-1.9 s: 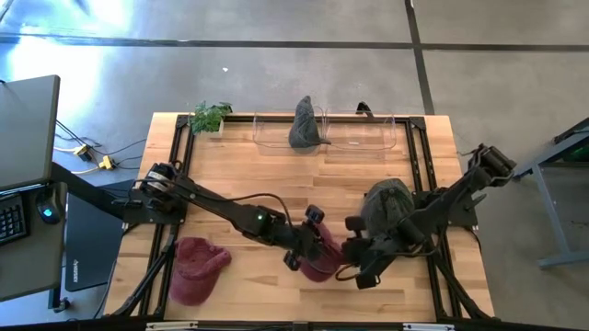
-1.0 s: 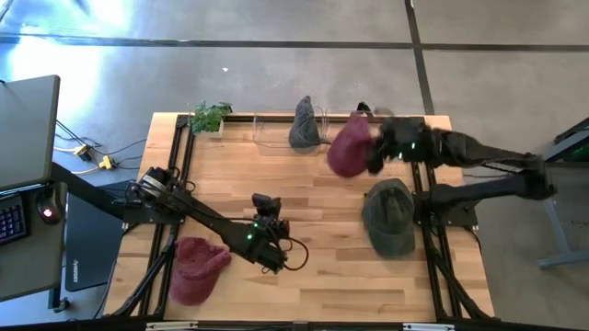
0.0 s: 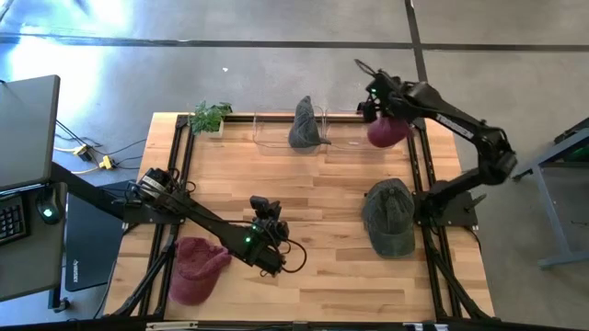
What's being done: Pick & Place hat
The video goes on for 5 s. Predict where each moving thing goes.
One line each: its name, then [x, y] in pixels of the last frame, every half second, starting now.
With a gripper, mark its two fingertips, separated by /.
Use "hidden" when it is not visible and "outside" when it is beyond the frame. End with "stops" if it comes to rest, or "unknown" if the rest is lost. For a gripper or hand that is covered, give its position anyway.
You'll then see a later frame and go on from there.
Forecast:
maroon cap: [387, 124] [371, 129] [381, 129] [386, 129] [386, 129] [387, 128] [397, 130] stops
clear plastic bin: [361, 131] [361, 131] [365, 131] [367, 131] [367, 131] [369, 131] [378, 130] stops
robot's left gripper: [280, 202]/[281, 206] [279, 202]/[281, 206] [279, 202]/[281, 206] [279, 202]/[281, 206] [279, 202]/[281, 207] [279, 202]/[281, 207] [279, 202]/[280, 206] [270, 202]/[271, 206] [271, 221]/[273, 226] [300, 260]/[299, 266] [298, 259]/[297, 264]
robot's right gripper: [388, 107]/[389, 107] [381, 116]/[382, 116] [393, 112]/[395, 112] [390, 109]/[401, 105] [359, 130]/[361, 129] [359, 141]/[359, 140] [374, 134]/[374, 134] [361, 133]/[361, 133] [350, 203]/[350, 202] [386, 199]/[390, 187] [383, 209]/[385, 199]

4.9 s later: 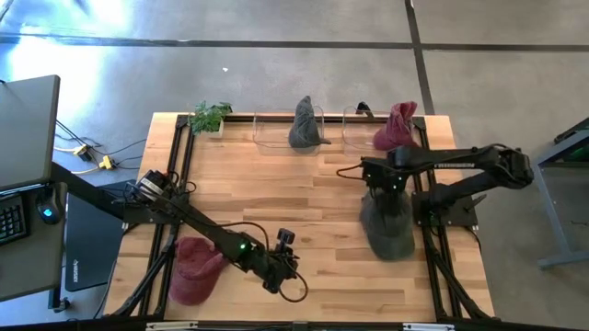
dark grey cap: [387, 221] [367, 225] [347, 229] [331, 233] [330, 233] [329, 237] [330, 241] [331, 244] [328, 253] [326, 208] [319, 200]
robot's left gripper: [299, 259]/[297, 264] [293, 239]/[293, 244] [297, 229]/[297, 234] [323, 224]/[323, 229] [327, 218]/[326, 223] [328, 208]/[328, 213] [337, 214]/[334, 224] [331, 211]/[328, 230] [328, 231]/[327, 233] [325, 197]/[325, 197] [321, 198]/[321, 199]
robot's right gripper: [388, 203]/[390, 190] [364, 218]/[364, 217] [335, 208]/[335, 207] [338, 215]/[339, 210] [343, 214]/[343, 203] [346, 229]/[346, 221] [344, 231]/[343, 228] [352, 233]/[352, 233] [356, 238]/[356, 238] [359, 226]/[359, 226] [355, 226]/[355, 225]

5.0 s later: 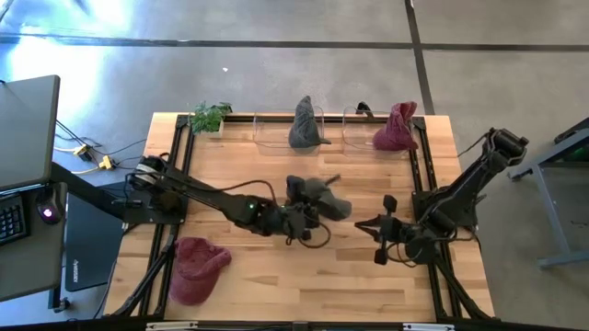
dark grey cap: [319, 200] [307, 220] [294, 232] [291, 231] [290, 228] [280, 221] [270, 214] [274, 218] [279, 217] [283, 218] [288, 228]
robot's left gripper: [321, 198]/[321, 199] [301, 234]/[301, 234] [276, 254]/[273, 260] [280, 245]/[278, 254] [265, 226]/[265, 230] [270, 229]/[270, 233] [256, 230]/[256, 234] [259, 228]/[259, 232] [287, 250]/[286, 255] [290, 235]/[289, 251] [284, 246]/[283, 248]
robot's right gripper: [355, 226]/[355, 225] [333, 243]/[334, 230] [316, 251]/[316, 238] [299, 253]/[299, 246] [321, 241]/[321, 241] [301, 245]/[301, 244] [290, 228]/[290, 228] [302, 231]/[302, 231] [315, 247]/[315, 240] [328, 263]/[327, 255] [324, 258]/[324, 249]

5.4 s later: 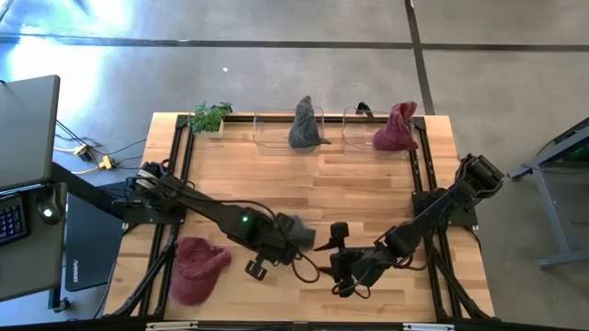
dark grey cap: [292, 235] [296, 244] [300, 249] [287, 224] [277, 182] [282, 161] [287, 140] [291, 123] stops
robot's left gripper: [282, 251]/[281, 252] [286, 254]/[285, 255] [286, 252]/[282, 258] [263, 202]/[261, 214] [238, 201]/[241, 211] [239, 200]/[243, 209] [238, 192]/[244, 201] [238, 186]/[245, 194] [245, 144]/[246, 144] [265, 136]/[265, 136] [271, 132]/[271, 132]
robot's right gripper: [316, 267]/[314, 250] [307, 274]/[303, 262] [302, 269]/[302, 269] [288, 240]/[288, 240] [273, 173]/[273, 173] [277, 105]/[277, 105] [284, 123]/[284, 123] [292, 127]/[292, 127] [295, 131]/[295, 131] [316, 129]/[322, 122] [311, 133]/[316, 128]

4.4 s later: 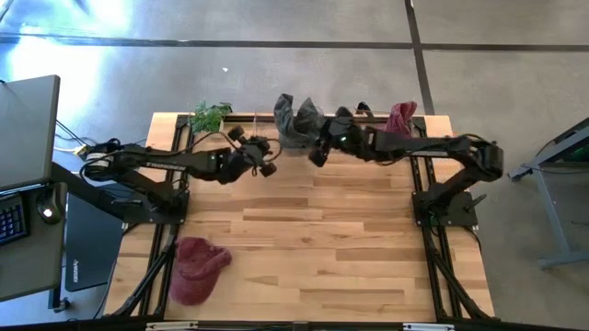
maroon cap: [197, 269] [197, 269] [197, 269] [197, 269] [197, 269] [197, 269] [197, 269] [197, 269] [203, 275] [207, 279] [207, 279]
robot's left gripper: [267, 138]/[267, 138] [268, 133]/[268, 133] [286, 131]/[286, 131] [293, 134]/[293, 134] [277, 115]/[277, 115] [302, 112]/[302, 112] [287, 132]/[287, 132] [235, 224]/[235, 224] [221, 257]/[221, 257] [260, 252]/[260, 252] [230, 247]/[227, 258]
robot's right gripper: [310, 132]/[314, 126] [315, 134]/[321, 127] [306, 116]/[306, 116] [310, 114]/[314, 112] [322, 139]/[330, 129] [324, 189]/[328, 179] [328, 208]/[332, 198] [318, 251]/[319, 240] stops

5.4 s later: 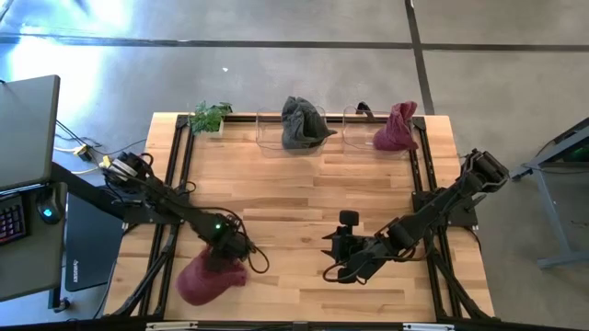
maroon cap: [210, 274] [270, 223] [293, 213] [287, 224] [292, 221] [299, 216] [301, 216] stops
robot's left gripper: [226, 251]/[224, 255] [270, 201]/[270, 202] [282, 230]/[282, 230] [266, 243]/[263, 253] [268, 231]/[268, 239] [278, 238]/[278, 246] [283, 218]/[285, 225] [284, 224]/[286, 231] [294, 231]/[296, 238] [295, 236]/[296, 243] [295, 237]/[296, 244]
robot's right gripper: [322, 250]/[323, 239] [324, 248]/[324, 237] [328, 246]/[329, 236] [303, 244]/[303, 234] [310, 230]/[311, 223] [308, 227]/[309, 226] [315, 235]/[315, 235] [314, 237]/[314, 237] [307, 212]/[307, 210] [303, 210]/[304, 204] [310, 195]/[310, 194]

